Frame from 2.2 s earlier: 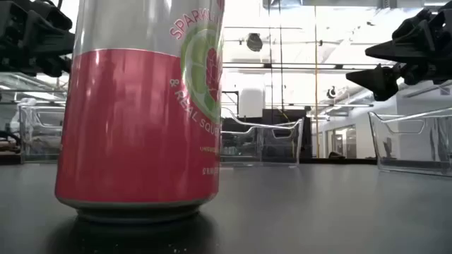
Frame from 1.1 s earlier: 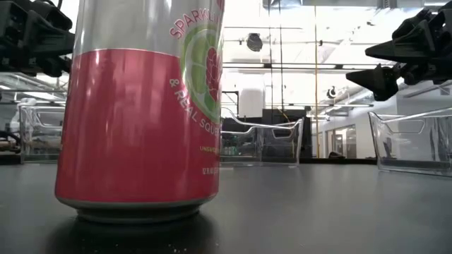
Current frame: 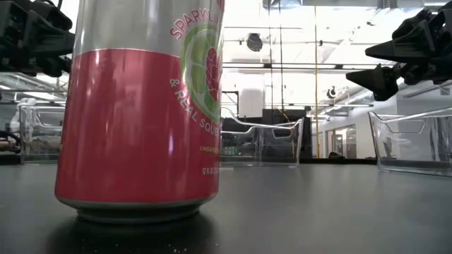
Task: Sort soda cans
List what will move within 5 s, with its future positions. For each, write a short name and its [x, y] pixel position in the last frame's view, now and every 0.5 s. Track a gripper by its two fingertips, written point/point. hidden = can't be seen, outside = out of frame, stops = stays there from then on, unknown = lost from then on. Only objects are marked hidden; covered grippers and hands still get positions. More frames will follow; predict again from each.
left gripper: [90, 45]/[106, 71] [90, 45]/[106, 71] [90, 45]/[106, 71] [90, 45]/[106, 71] [90, 45]/[106, 71] [90, 45]/[106, 71] [90, 45]/[106, 71] [91, 45]/[106, 71] [96, 48]/[110, 72] [101, 50]/[115, 74] [105, 53]/[117, 75]

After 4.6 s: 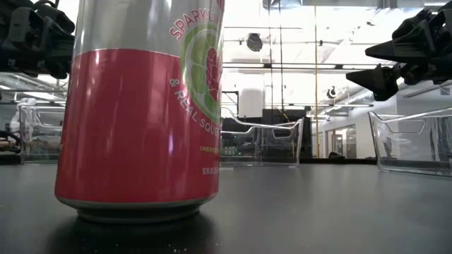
left gripper: [102, 51]/[115, 74] [106, 53]/[118, 75] [109, 55]/[120, 76] [109, 55]/[120, 76] [109, 55]/[121, 76] [109, 55]/[121, 76] [109, 55]/[121, 76] [113, 55]/[124, 76] [124, 53]/[134, 75] [138, 48]/[146, 69] [147, 41]/[154, 61]

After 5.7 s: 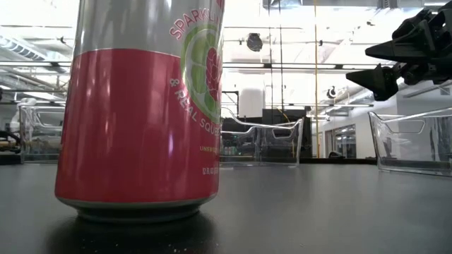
clear plastic bin: [242, 140] [242, 140] [242, 140] [243, 139] [247, 139] [252, 137] [263, 128] [264, 123] [285, 113] [298, 102] [303, 96]
left gripper: [159, 32]/[166, 51] [171, 60]/[178, 73] [184, 95]/[195, 102] [197, 120]/[212, 123] [204, 129]/[215, 130] [211, 135]/[218, 136] [213, 133]/[218, 134] [210, 125]/[215, 126] [218, 125]/[222, 125] [220, 123]/[225, 124] [222, 122]/[226, 122]

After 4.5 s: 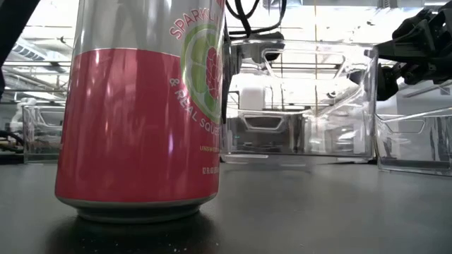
clear plastic bin: [298, 101] [303, 96] [306, 102] [306, 112] [305, 122] [309, 122] stops
left gripper: [220, 123]/[225, 123] [222, 122]/[226, 122] [222, 124]/[227, 125] [217, 119]/[230, 120] [209, 110]/[232, 112] [180, 51]/[209, 53] [143, 30]/[175, 33] [123, 50]/[158, 53] [113, 80]/[148, 83] [114, 114]/[144, 116] [122, 128]/[134, 130]

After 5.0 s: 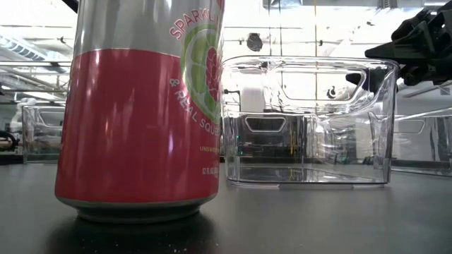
clear plastic bin: [78, 135] [76, 133] [65, 119] [83, 116] [97, 116] [102, 119] stops
left gripper: [121, 128]/[134, 130] [126, 128]/[131, 129] [140, 116]/[145, 117] [177, 119]/[182, 119] [186, 121]/[191, 121] [188, 123]/[193, 123] [188, 123]/[193, 123] [180, 111]/[202, 113] [167, 84]/[198, 87] [138, 39]/[168, 46] [120, 11]/[145, 23]

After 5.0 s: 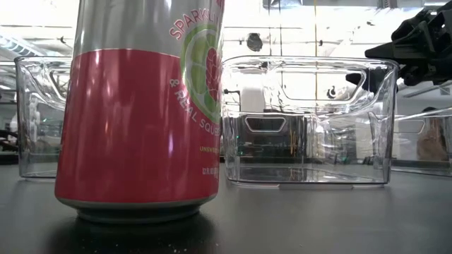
left gripper: [120, 11]/[145, 23] [109, 11]/[131, 30] [106, 23]/[124, 46] [101, 15]/[118, 38] [96, 7]/[113, 31] [102, 20]/[117, 44] [100, 41]/[114, 62] [99, 45]/[113, 66] [100, 46]/[114, 68] [100, 47]/[114, 68] [99, 50]/[113, 70]
right gripper: [364, 54]/[346, 77] [364, 54]/[346, 77] [364, 54]/[346, 77] [363, 33]/[347, 58] [363, 12]/[347, 38] [328, 0]/[322, 23] [311, 9]/[320, 43] [293, 0]/[302, 36] [323, 42]/[351, 58] [360, 76]/[398, 80] [386, 123]/[421, 126]

